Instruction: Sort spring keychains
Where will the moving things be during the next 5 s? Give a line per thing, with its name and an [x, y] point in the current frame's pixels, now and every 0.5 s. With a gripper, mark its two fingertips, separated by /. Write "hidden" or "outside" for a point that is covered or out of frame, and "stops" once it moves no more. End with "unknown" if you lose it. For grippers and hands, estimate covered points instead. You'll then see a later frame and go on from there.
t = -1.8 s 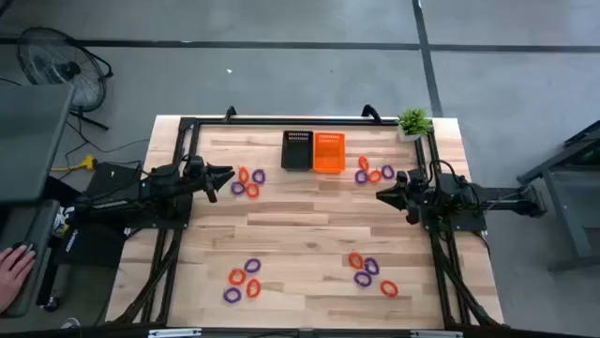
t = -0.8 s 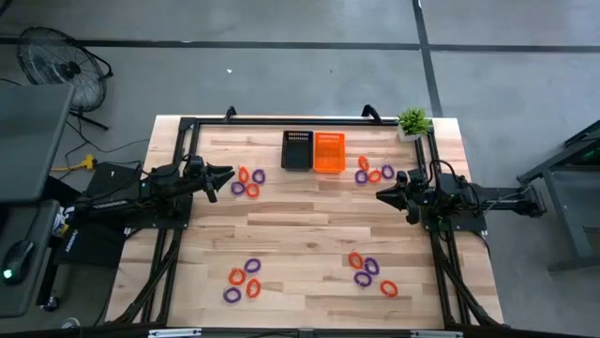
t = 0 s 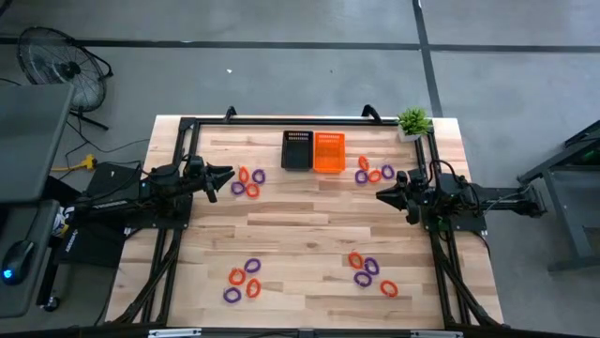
robot's right gripper: [376, 197]/[376, 195] [376, 197]/[376, 195] [376, 197]/[376, 195] [376, 197]/[376, 195] [376, 193]/[376, 191] [378, 187]/[378, 184] [395, 168]/[399, 163] [385, 169]/[392, 163] [376, 162]/[386, 159] [367, 162]/[379, 158] [366, 164]/[378, 160]

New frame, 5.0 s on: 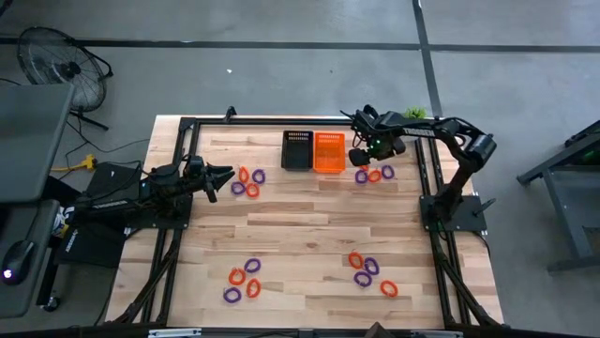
robot's right gripper: [366, 164]/[378, 160] [365, 162]/[377, 158] [367, 168]/[379, 165] [366, 169]/[377, 166] [369, 168]/[373, 167] [369, 165]/[370, 165] [364, 159]/[364, 159] [366, 160]/[366, 160] [365, 161]/[368, 159] [362, 158]/[368, 153] [359, 159]/[364, 154]

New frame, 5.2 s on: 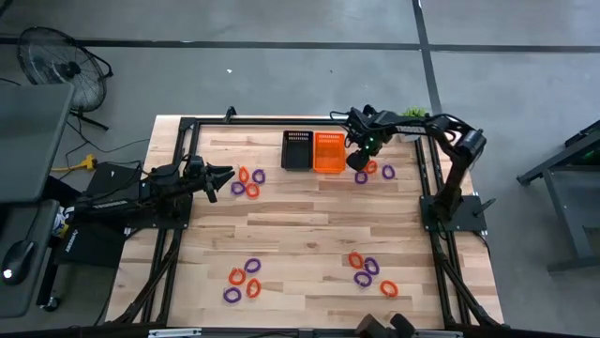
robot's right gripper: [361, 161]/[366, 155] [360, 163]/[363, 159] [362, 160]/[362, 160] [358, 145]/[358, 144] [338, 137]/[339, 137] [336, 146]/[337, 146] [334, 148]/[340, 145] [360, 156]/[368, 152] [368, 169]/[376, 166] [364, 168]/[372, 167] [364, 166]/[371, 165]

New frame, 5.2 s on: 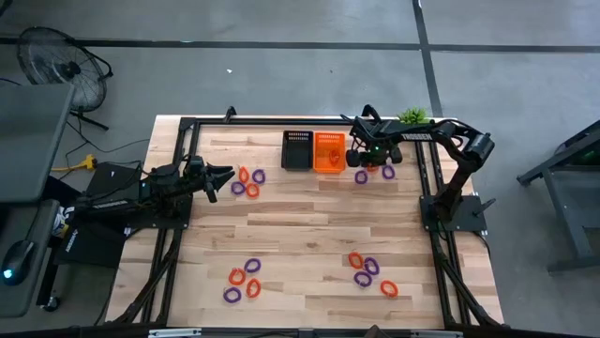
red spring keychain: [371, 165] [371, 164] [369, 162] hidden [326, 158] stops
robot's right gripper: [365, 165]/[370, 165] [367, 165]/[368, 165] [360, 155]/[360, 155] [336, 142]/[337, 142] [330, 153]/[330, 153] [328, 153]/[331, 152] [333, 153]/[340, 150] [357, 165]/[362, 160] [360, 187]/[364, 180] [360, 189]/[363, 182] [361, 185]/[362, 178]

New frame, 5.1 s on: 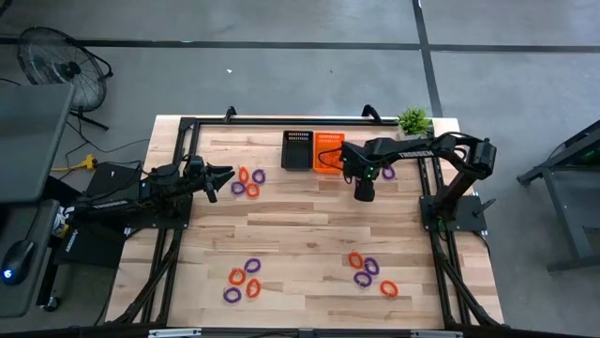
purple spring keychain: hidden hidden hidden hidden hidden [344, 155] [317, 138] hidden [296, 151] stops
robot's right gripper: [361, 186]/[361, 178] [356, 186]/[357, 178] [360, 192]/[361, 186] [361, 189]/[361, 189] [358, 179]/[358, 178] [341, 158]/[341, 158] [305, 141]/[305, 141] [297, 145]/[297, 144] [295, 148]/[298, 145] [302, 144]/[306, 138] [337, 149]/[342, 143]

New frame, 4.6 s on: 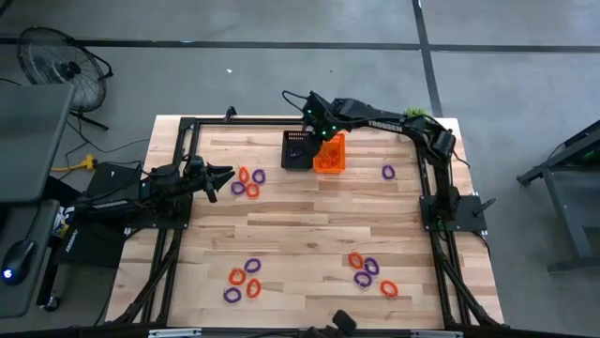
robot's right gripper: [310, 143]/[315, 138] [343, 149]/[349, 143] [376, 163]/[384, 160] [381, 176]/[388, 174] [378, 176]/[385, 173] [378, 181]/[386, 178] [380, 181]/[383, 180] [376, 175]/[376, 174] [358, 151]/[358, 151] [320, 139]/[320, 139] [298, 152]/[298, 152]

